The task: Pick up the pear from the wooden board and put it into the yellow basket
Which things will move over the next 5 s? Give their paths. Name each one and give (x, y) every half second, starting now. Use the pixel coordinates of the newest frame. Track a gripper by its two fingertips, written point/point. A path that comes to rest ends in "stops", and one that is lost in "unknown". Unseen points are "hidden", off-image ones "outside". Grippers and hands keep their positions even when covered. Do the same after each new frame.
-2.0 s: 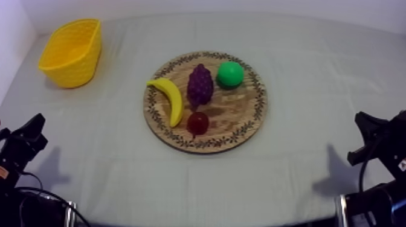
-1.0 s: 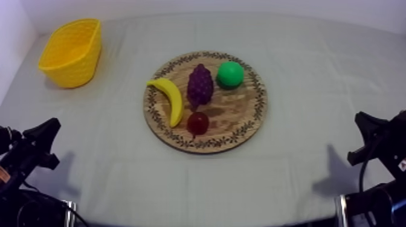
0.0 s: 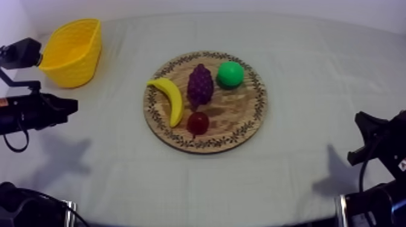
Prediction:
green toy pear: (230, 74) (230, 74) (230, 74) (230, 74) (230, 74) (230, 74) (230, 74) (230, 74) (231, 75) (227, 65) (220, 48)
robot's left gripper: (75, 109)/(75, 109) (108, 85)/(108, 85) (168, 59)/(168, 59) (212, 39)/(212, 39) (220, 45)/(228, 45) (211, 46)/(240, 44) (203, 54)/(245, 53) (210, 66)/(250, 67) (211, 76)/(247, 76) (215, 77)/(242, 78) (218, 66)/(248, 68)

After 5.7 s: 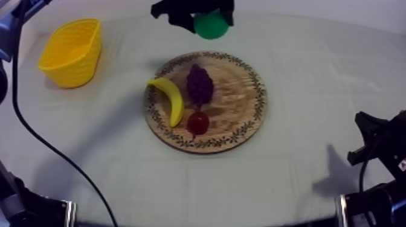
green toy pear: (211, 24) (120, 12) (68, 20) (58, 30) (69, 39) (75, 48) (79, 52) stops
robot's left gripper: (187, 31)/(221, 29) (103, 22)/(131, 15) (43, 33)/(67, 22) (44, 42)/(66, 32) (62, 49)/(82, 40) (63, 54)/(87, 43) (61, 56)/(89, 43) (58, 47)/(84, 35) (50, 39)/(70, 33) (38, 48)/(50, 45) (42, 78)/(42, 78)

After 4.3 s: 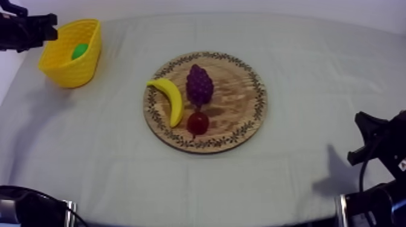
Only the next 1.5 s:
robot's left gripper: (41, 46)/(57, 41) (42, 60)/(45, 61) (42, 105)/(42, 105) (42, 126)/(42, 126)

